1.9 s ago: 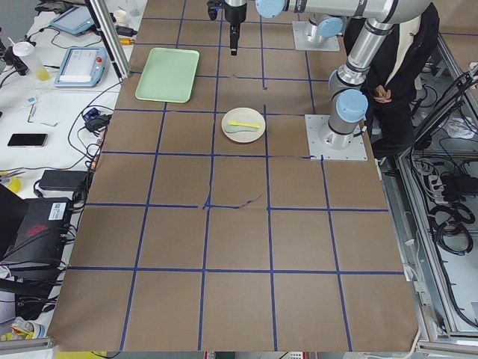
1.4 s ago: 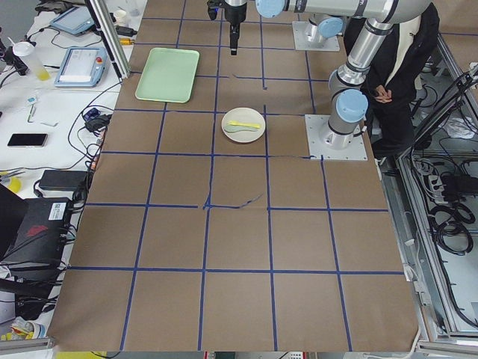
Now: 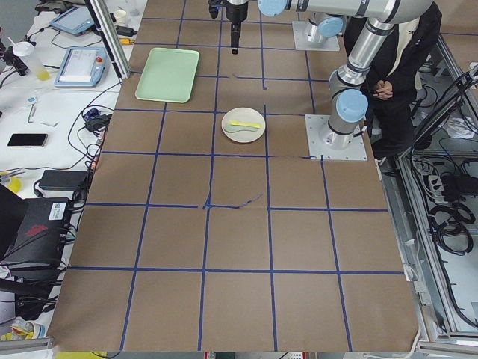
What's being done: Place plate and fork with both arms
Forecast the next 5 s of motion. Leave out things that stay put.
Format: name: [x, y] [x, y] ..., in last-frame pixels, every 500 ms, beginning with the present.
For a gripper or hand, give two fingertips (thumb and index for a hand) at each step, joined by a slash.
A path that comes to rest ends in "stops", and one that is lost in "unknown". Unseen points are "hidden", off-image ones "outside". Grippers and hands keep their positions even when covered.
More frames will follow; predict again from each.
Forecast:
cream round plate: [243, 125] [243, 125] [243, 125] [243, 125] [243, 125] [241, 124] [237, 122] [232, 119] [212, 102] [192, 85] [173, 68]
yellow plastic fork: [243, 124] [243, 124] [243, 124] [243, 124] [243, 124] [241, 123] [237, 121] [233, 120] hidden hidden hidden
pale green spoon: [240, 129] [240, 129] [240, 129] [240, 129] [240, 129] [238, 128] [234, 127] [230, 125] hidden hidden hidden
right gripper: [235, 54]/[235, 49] [234, 58]/[234, 53] [234, 65]/[234, 60] [237, 104]/[236, 97] [238, 133]/[238, 126] [237, 144]/[237, 138] [235, 141]/[235, 136] [233, 137]/[233, 134] [212, 120]/[212, 116] [192, 102]/[192, 98] [172, 85]/[172, 81]
hand on the left: [388, 91]/[391, 95] [381, 93]/[383, 99] [374, 96]/[374, 105] [377, 114]/[374, 121] [377, 124]/[377, 131] [378, 132]/[378, 138] [380, 139]/[377, 144] [381, 146]/[376, 150] [382, 144]/[378, 148] stops
hand on the right: [382, 83]/[375, 91] outside outside outside outside outside outside [450, 55]/[456, 61] [443, 55]/[443, 62] [436, 55]/[431, 63] [429, 55]/[419, 64]

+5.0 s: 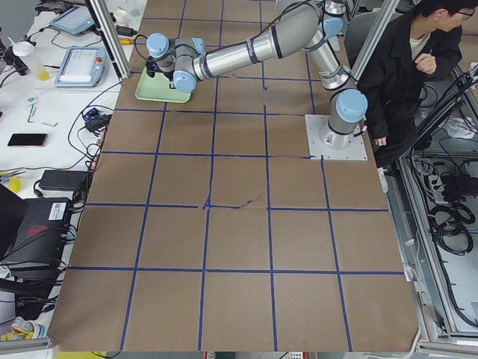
right gripper: [172, 85]/[172, 81] [170, 85]/[170, 81] [169, 86]/[169, 81] [172, 85]/[172, 79] [194, 75]/[194, 70] [215, 66]/[215, 61] [228, 59]/[228, 54] [230, 57]/[230, 52] [231, 60]/[231, 54] [232, 62]/[232, 57] [232, 64]/[232, 59]
hand on the left: [385, 141]/[380, 145] [386, 139]/[381, 143] [387, 137]/[382, 140] [388, 135]/[383, 138] [388, 134]/[383, 138] [389, 133]/[384, 137] [390, 132]/[385, 136] [390, 130]/[386, 134] [379, 113]/[377, 118] [373, 103]/[371, 108] [375, 104]/[371, 110]
hand on the right: [429, 55]/[419, 64] [441, 41]/[432, 51] [454, 27]/[444, 39] [464, 16]/[454, 30] [463, 16]/[454, 31] [463, 16]/[455, 31] [463, 16]/[455, 31] outside outside [397, 94]/[404, 100] [396, 90]/[402, 97]

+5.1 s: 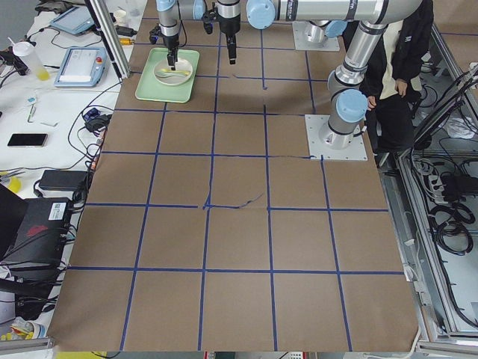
yellow plastic fork: [174, 72] [174, 72] [174, 71] [174, 71] [174, 71] [174, 70] [174, 69] [174, 68] [172, 60] [172, 53] [176, 52]
left gripper: [173, 70]/[174, 66] [175, 71]/[175, 67] [177, 72]/[177, 68] [178, 73]/[178, 70] [179, 73]/[179, 70] [179, 73]/[179, 70] [179, 72]/[179, 69] [179, 71]/[179, 68] [178, 63]/[178, 60] [178, 56]/[178, 53] [181, 53]/[181, 50]
hand on the left: [375, 104]/[371, 110] [375, 104]/[371, 110] [375, 104]/[371, 110] [375, 104]/[371, 110] [389, 103]/[389, 110] [404, 102]/[408, 109] [410, 81]/[415, 88] [416, 59]/[421, 66] [423, 45]/[428, 51] [429, 37]/[434, 44] [433, 37]/[437, 44]
hand on the right: [396, 89]/[401, 96] outside outside outside outside [404, 67]/[403, 79] [410, 57]/[413, 65] [415, 48]/[423, 52] outside outside outside

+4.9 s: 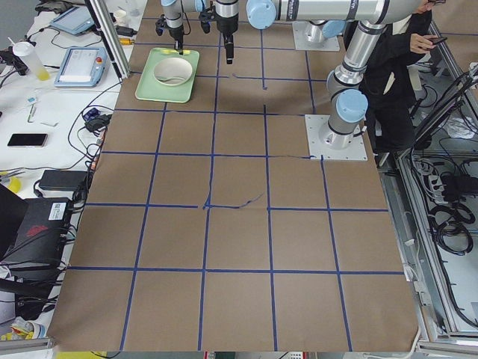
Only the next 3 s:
left gripper: [181, 55]/[181, 52] [182, 48]/[183, 45] [184, 42]/[185, 39] [185, 37]/[186, 34] outside outside outside

